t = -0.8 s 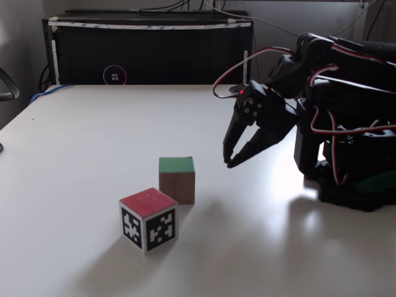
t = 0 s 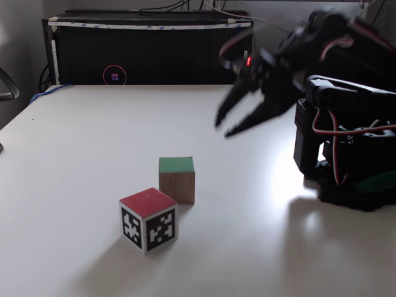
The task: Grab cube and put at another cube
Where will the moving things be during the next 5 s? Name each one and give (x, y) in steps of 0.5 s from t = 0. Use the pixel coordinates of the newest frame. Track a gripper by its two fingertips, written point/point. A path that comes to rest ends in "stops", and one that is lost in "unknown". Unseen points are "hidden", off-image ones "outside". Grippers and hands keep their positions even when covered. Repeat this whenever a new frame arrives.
wooden cube with green top: (177, 180) (177, 180) (177, 180) (177, 180) (177, 180) (177, 179) (176, 178) (175, 150) (169, 155) (157, 164) (149, 174)
gripper: (226, 138)/(220, 133) (223, 122)/(190, 96) (214, 136)/(166, 128) (204, 150)/(150, 146) (197, 171)/(145, 172) (196, 184)/(149, 188) (195, 184)/(163, 185) (189, 152)/(156, 148) (193, 161)/(155, 158) (174, 170)/(135, 168) (172, 179)/(133, 178)

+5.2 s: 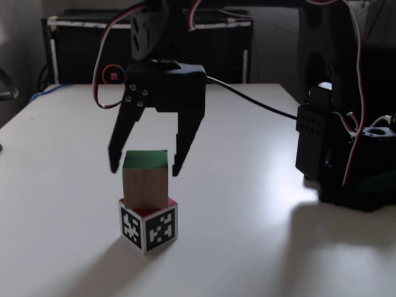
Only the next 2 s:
gripper: (172, 178)/(122, 177) (195, 161)/(128, 163) (224, 17)/outside (219, 139)/(218, 138) (229, 166)/(229, 166)

